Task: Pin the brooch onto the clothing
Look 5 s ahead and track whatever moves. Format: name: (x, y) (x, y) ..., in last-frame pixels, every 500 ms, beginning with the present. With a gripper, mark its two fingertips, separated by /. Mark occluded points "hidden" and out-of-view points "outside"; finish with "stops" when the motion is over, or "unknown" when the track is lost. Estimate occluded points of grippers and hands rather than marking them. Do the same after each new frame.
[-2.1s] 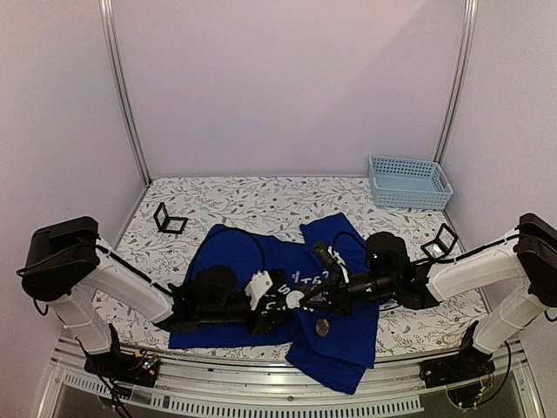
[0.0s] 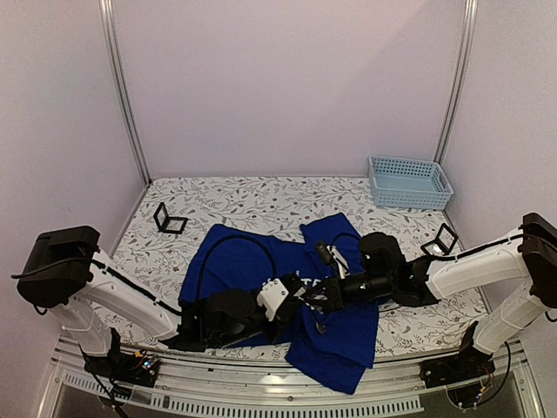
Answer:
white round brooch: (297, 295) (295, 289) (293, 284) (292, 284) (291, 286) (290, 286) (290, 286) (290, 283) (291, 279) (296, 277) (301, 275)
gold round brooch: (320, 327) (321, 322) (321, 317) (321, 317) (320, 319) (319, 320) (319, 320) (317, 318) stops
robot's left gripper: (297, 299)/(301, 303) (295, 293)/(301, 301) (282, 288)/(296, 305) (288, 297)/(292, 301) (293, 301)/(293, 301) (293, 301)/(293, 302) (293, 300)/(294, 301) (283, 291)/(295, 305) (282, 294)/(299, 312) (287, 295)/(308, 309) (298, 288)/(312, 296)
robot's right gripper: (301, 300)/(301, 300) (300, 295)/(300, 295) (298, 290)/(298, 290) (298, 288)/(298, 288) (296, 292)/(296, 292) (294, 293)/(294, 293) (294, 292)/(294, 292) (292, 288)/(292, 288) (295, 285)/(295, 285) (303, 279)/(303, 279) (304, 281)/(304, 281)

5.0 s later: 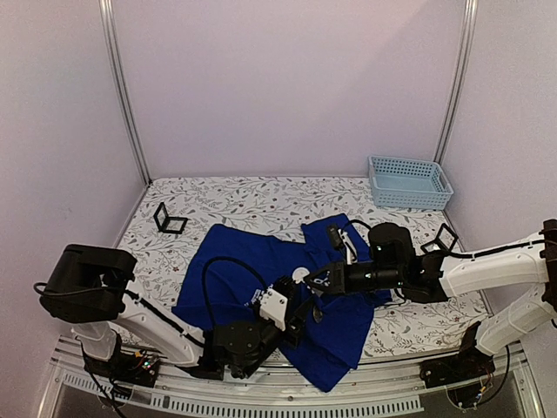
white round brooch: (301, 275) (301, 277) (301, 279) (301, 278) (300, 280) (296, 285) stops
gold round brooch: (317, 314) (317, 315) (317, 316) (317, 316) (319, 316) (317, 320) (316, 323) stops
robot's left gripper: (298, 288)/(312, 296) (301, 291)/(306, 293) (308, 293)/(308, 293) (308, 292)/(308, 292) (293, 292)/(311, 304) (274, 285)/(287, 301) (279, 281)/(287, 292) (291, 297)/(294, 302) (294, 291)/(295, 294) (294, 292)/(295, 293) (291, 288)/(292, 289)
robot's right gripper: (304, 281)/(304, 281) (304, 284)/(304, 284) (304, 286)/(304, 286) (304, 286)/(304, 286) (303, 287)/(303, 287) (302, 290)/(302, 290) (300, 293)/(300, 293) (301, 295)/(301, 295) (301, 296)/(301, 296) (305, 286)/(307, 280) (336, 310)/(337, 300)

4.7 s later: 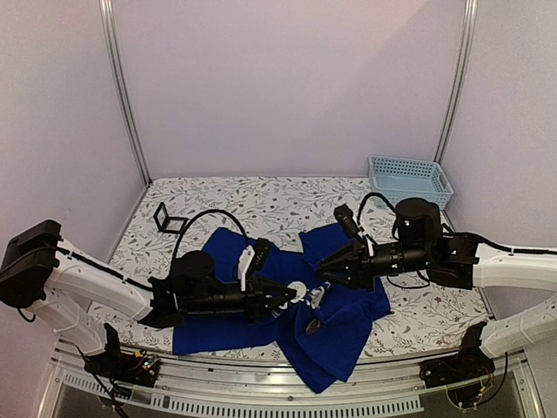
robot's right gripper: (316, 275)/(318, 268) (330, 308)/(330, 296) (306, 307)/(307, 296) (300, 301)/(301, 292) (299, 298)/(299, 296) (297, 290)/(297, 290) (297, 291)/(297, 291) (297, 292)/(297, 292) (301, 290)/(301, 290) (303, 297)/(303, 297) (301, 301)/(301, 301)

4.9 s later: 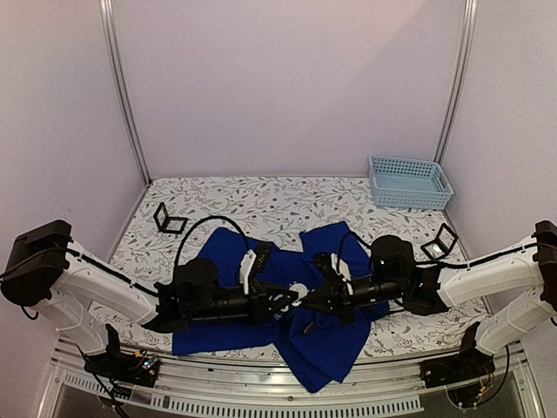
robot's left gripper: (297, 295)/(297, 296) (298, 291)/(298, 291) (298, 292)/(298, 292) (300, 294)/(300, 294) (301, 296)/(301, 296) (301, 297)/(302, 297) (302, 298)/(302, 298) (283, 293)/(293, 312) (293, 310)/(293, 311) (301, 304)/(301, 304) (297, 298)/(304, 306)
robot's right gripper: (301, 302)/(301, 302) (308, 299)/(309, 295) (318, 302)/(316, 286) (307, 296)/(307, 290) (307, 296)/(306, 287) (311, 289)/(310, 282) (307, 299)/(307, 299) (306, 298)/(306, 298) (307, 299)/(307, 299) (307, 303)/(307, 303) (304, 303)/(304, 303)

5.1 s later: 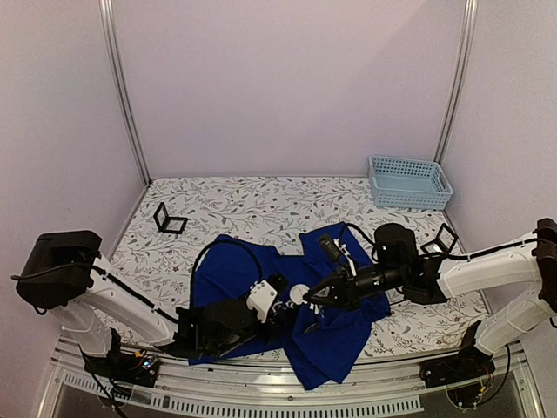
white round brooch: (299, 293) (301, 293) (301, 293) (301, 291) (302, 290) (303, 289) (303, 289) (302, 286) (300, 283) stops
gold round brooch: (312, 327) (310, 329) (310, 328) (309, 328) (309, 327) (310, 327) (310, 327) (310, 325) (309, 322) (304, 316) (303, 313)
robot's left gripper: (279, 293)/(296, 308) (282, 308)/(297, 323) (297, 298)/(308, 306) (298, 297)/(304, 302) (304, 300)/(304, 300) (304, 300)/(304, 300) (305, 299)/(305, 299) (304, 298)/(305, 298) (296, 300)/(301, 302) (294, 302)/(295, 302) (294, 299)/(303, 305)
robot's right gripper: (304, 299)/(304, 299) (305, 300)/(305, 300) (306, 298)/(306, 298) (305, 296)/(305, 296) (304, 297)/(304, 297) (305, 296)/(305, 296) (306, 296)/(306, 296) (306, 293)/(306, 293) (301, 288)/(301, 288) stops

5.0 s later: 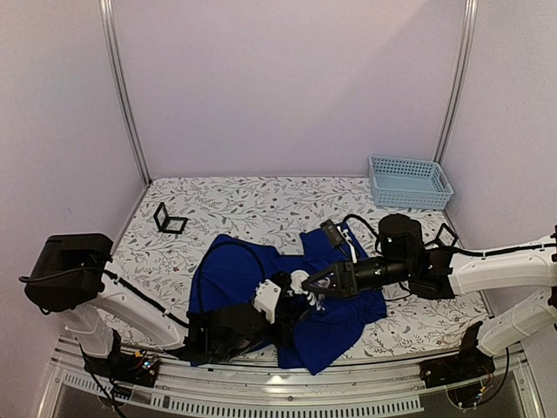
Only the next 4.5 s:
white round brooch: (299, 280) (300, 282) (300, 284) (294, 280) (291, 265) (297, 251) (305, 243) (328, 283) (351, 268) (361, 246)
blue printed T-shirt: (286, 298) (287, 298) (287, 299) (287, 299) (286, 299) (284, 299) (282, 298) (280, 296) (279, 294) (270, 284)
gold round brooch: (304, 313) (305, 315) (305, 317) (300, 318) (298, 314) (291, 313) (283, 312) (281, 307) stops
robot's left gripper: (293, 299)/(303, 306) (280, 291)/(300, 308) (271, 287)/(288, 306) (276, 298)/(284, 307) (278, 305)/(278, 305) (271, 300)/(271, 300) (248, 264)/(249, 264) (224, 277)/(247, 276) (206, 301)/(223, 292) (164, 275)/(183, 266)
robot's right gripper: (302, 287)/(302, 287) (304, 290)/(304, 290) (305, 291)/(305, 291) (297, 286)/(297, 286) (295, 267)/(295, 267) (298, 245)/(299, 245) (311, 252)/(311, 252) (335, 288)/(335, 288) (356, 270)/(356, 270) (364, 242)/(364, 242)

